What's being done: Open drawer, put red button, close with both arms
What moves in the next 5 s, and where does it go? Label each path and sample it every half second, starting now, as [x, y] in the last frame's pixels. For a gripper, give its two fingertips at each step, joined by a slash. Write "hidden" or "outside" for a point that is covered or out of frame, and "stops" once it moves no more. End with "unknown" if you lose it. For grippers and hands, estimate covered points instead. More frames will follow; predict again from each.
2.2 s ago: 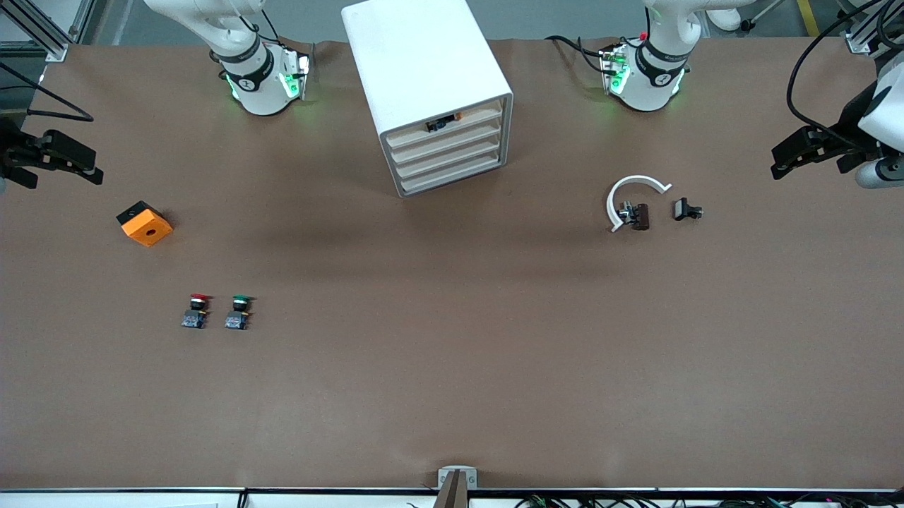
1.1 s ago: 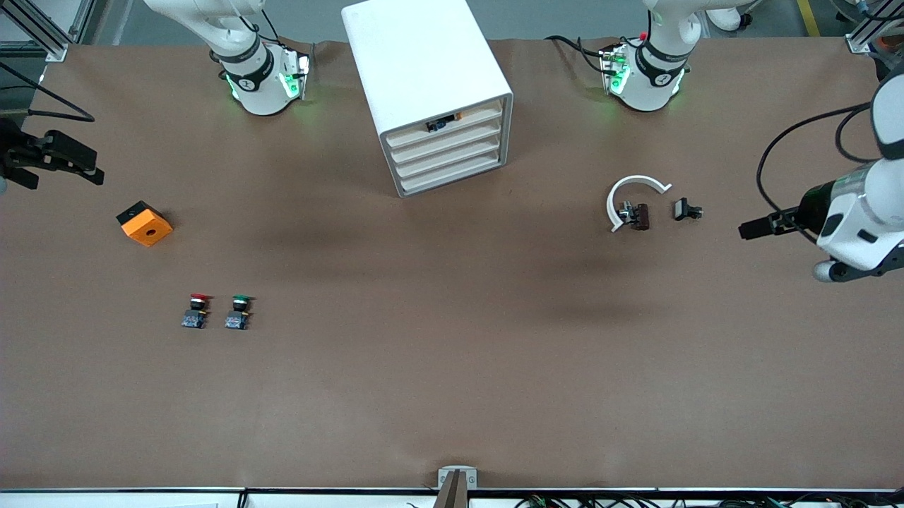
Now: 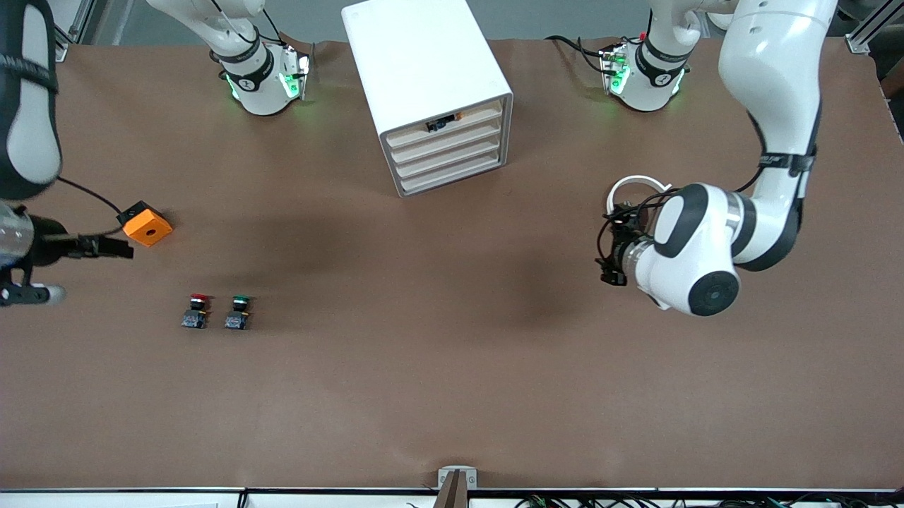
red push button: [196, 310] [196, 310] [196, 310] [195, 310] [193, 309] [185, 296] [193, 264] [239, 235] [307, 214] [375, 193] [434, 175]
white cabinet drawer: [445, 138] [445, 138] [445, 138] [445, 138] [445, 138] [445, 138] [445, 138] [447, 142] [451, 151] [455, 161] [458, 167]
robot's left gripper: [600, 257]/[607, 217] [537, 239]/[540, 200] [495, 212]/[496, 176] [462, 191]/[465, 157] [456, 172]/[454, 144] [455, 162]/[451, 142] [450, 151]/[448, 143] [451, 153]/[450, 149] [473, 191]/[472, 187] [488, 218]/[484, 200] [535, 274]/[535, 237]
robot's right gripper: [80, 252]/[129, 252] [129, 290]/[170, 290] [153, 313]/[191, 313] [168, 319]/[203, 319] [181, 320]/[197, 320] [171, 309]/[188, 309] [175, 275]/[194, 277] [222, 236]/[241, 242] [280, 208]/[297, 219] [360, 173]/[374, 188] [426, 176]/[435, 192]

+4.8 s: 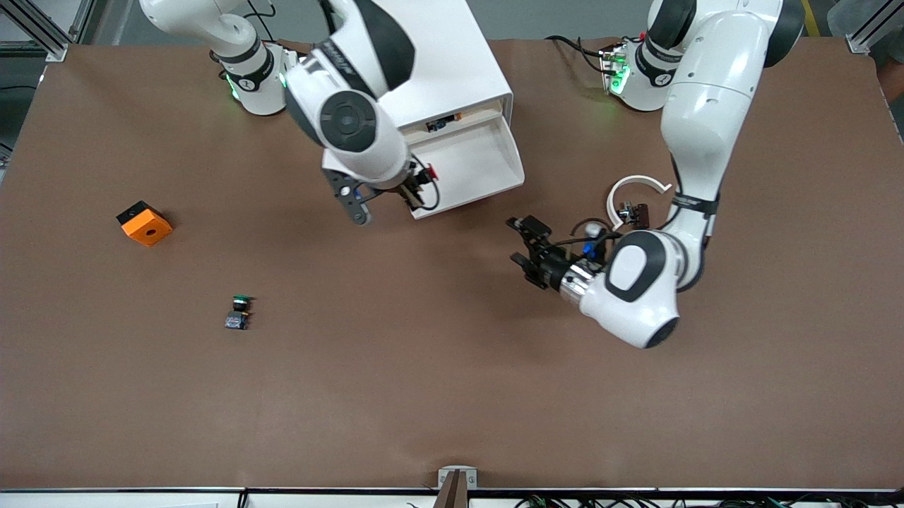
red push button: [420, 179] [457, 169] [467, 170] [466, 172] [466, 172] [466, 172] [466, 172] [466, 172] hidden hidden hidden
white cabinet drawer: [458, 167] [458, 167] [458, 167] [458, 167] [458, 167] [458, 167] [458, 167] [456, 163] [452, 155] [446, 142] [445, 138]
robot's left gripper: [514, 254]/[510, 222] [583, 299]/[588, 255] [651, 304]/[664, 258] [682, 296]/[705, 257] [677, 294]/[713, 270] [599, 282]/[640, 267] [529, 260]/[568, 246] [475, 226]/[512, 212] [450, 200]/[486, 187] [433, 174]/[468, 161] [428, 166]/[462, 152]
robot's right gripper: [403, 178]/[413, 194] [443, 166]/[451, 182] [451, 164]/[460, 179] [450, 159]/[466, 187] [442, 134]/[464, 172] [375, 110]/[403, 153] [235, 101]/[276, 135] [122, 147]/[167, 164] [84, 164]/[134, 177] [62, 163]/[115, 169] [39, 163]/[96, 165]

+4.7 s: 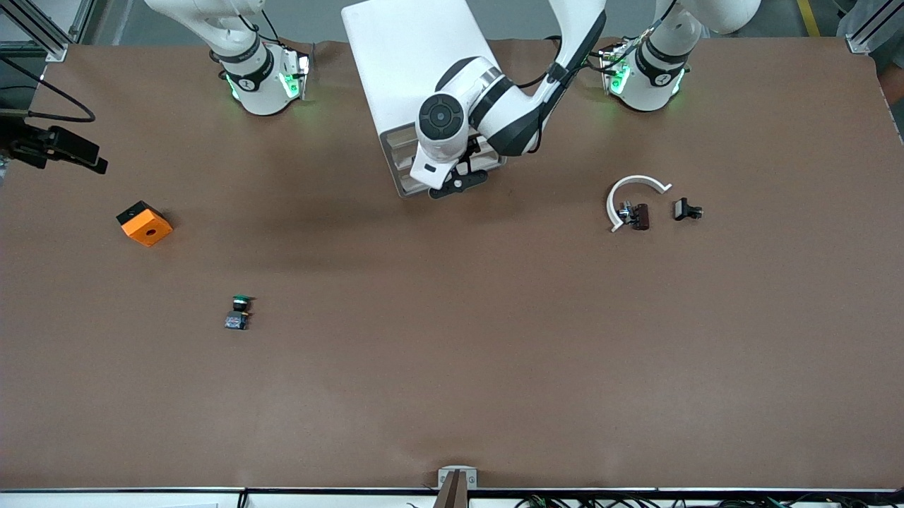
robot's left gripper: [429, 167]/[464, 155] [431, 174]/[465, 157] [517, 256]/[550, 228] [636, 301]/[668, 267] [750, 279]/[785, 246] [812, 219]/[861, 198] [806, 171]/[859, 158] [773, 155]/[829, 152] [756, 157]/[812, 155] [768, 156]/[824, 152] [780, 156]/[837, 151]
robot's right gripper: [48, 163]/[103, 168] [30, 163]/[88, 165] stops

